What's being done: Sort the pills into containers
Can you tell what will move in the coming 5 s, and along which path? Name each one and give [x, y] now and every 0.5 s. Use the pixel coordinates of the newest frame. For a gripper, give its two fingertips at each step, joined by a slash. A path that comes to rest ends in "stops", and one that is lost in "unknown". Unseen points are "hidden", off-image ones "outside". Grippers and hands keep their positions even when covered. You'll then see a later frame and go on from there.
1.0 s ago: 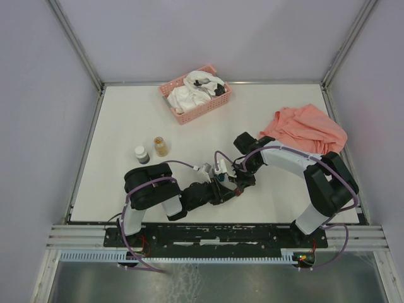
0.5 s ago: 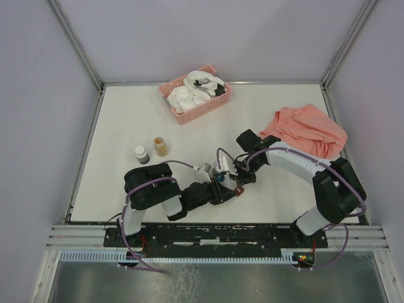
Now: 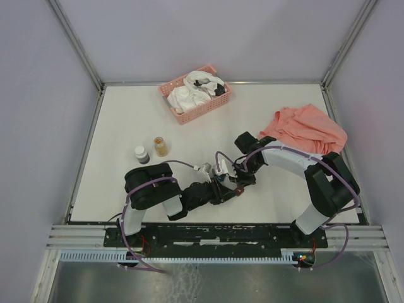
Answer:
small red pill box: [239, 191] [239, 191] [239, 191] [239, 191] [239, 191] [239, 191] [239, 191] [239, 191] [244, 190] [250, 189] [250, 189]
robot's left gripper: [234, 193]/[237, 193] [234, 193]/[236, 192] [234, 193]/[236, 192] [235, 193]/[237, 192] [232, 193]/[235, 192] [215, 192]/[219, 191] [201, 185]/[206, 185] [197, 188]/[203, 187] [195, 188]/[201, 188] [195, 187]/[202, 187] [193, 181]/[205, 182]

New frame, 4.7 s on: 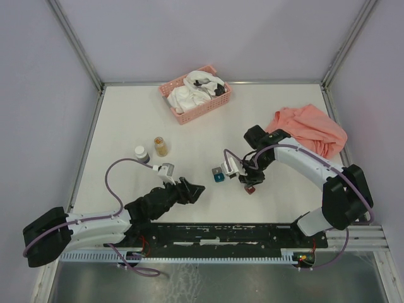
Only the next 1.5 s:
robot's left gripper: [192, 185]/[203, 186] [188, 170]/[202, 172] [177, 136]/[194, 139] [159, 121]/[177, 127]
robot's right gripper: [246, 188]/[243, 183] [248, 181]/[246, 169] [255, 139]/[271, 123] [265, 118]/[287, 103]

